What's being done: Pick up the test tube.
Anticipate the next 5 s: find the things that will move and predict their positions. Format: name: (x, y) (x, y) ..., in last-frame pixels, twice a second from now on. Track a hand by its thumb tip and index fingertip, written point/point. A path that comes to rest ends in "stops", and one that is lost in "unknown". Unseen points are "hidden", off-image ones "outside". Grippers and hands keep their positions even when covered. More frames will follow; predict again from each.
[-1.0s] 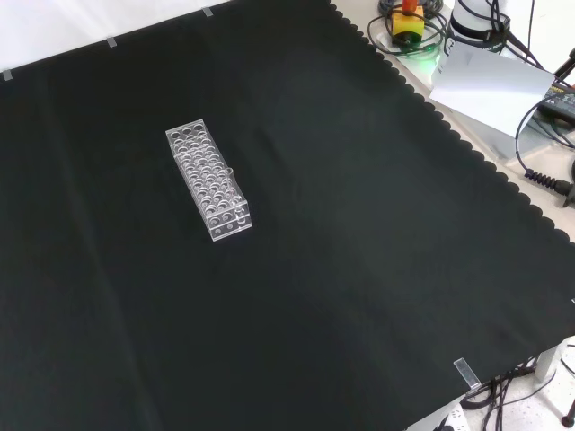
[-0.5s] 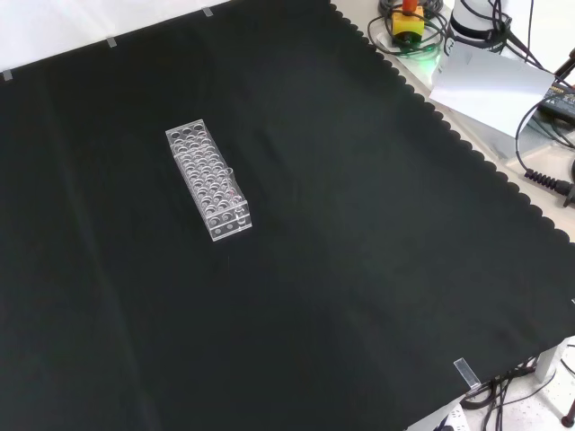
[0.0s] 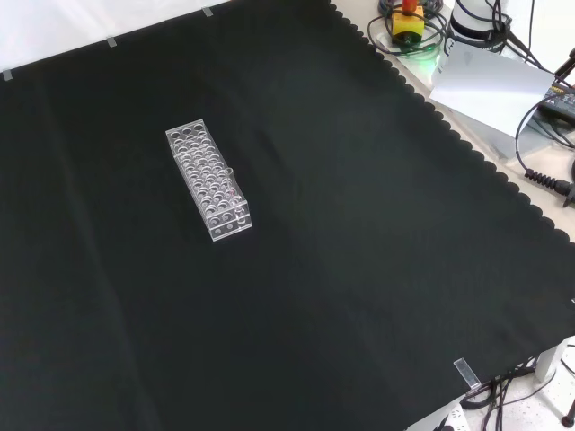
white and black robot hand: outside (271, 6)/(201, 0) (252, 38)/(181, 31) (229, 87)/(164, 83) (227, 124)/(174, 127) (240, 143)/(193, 151) (252, 162)/(206, 172) (253, 175)/(210, 186) (248, 180)/(211, 189) (242, 186)/(213, 193) (234, 191)/(212, 194)

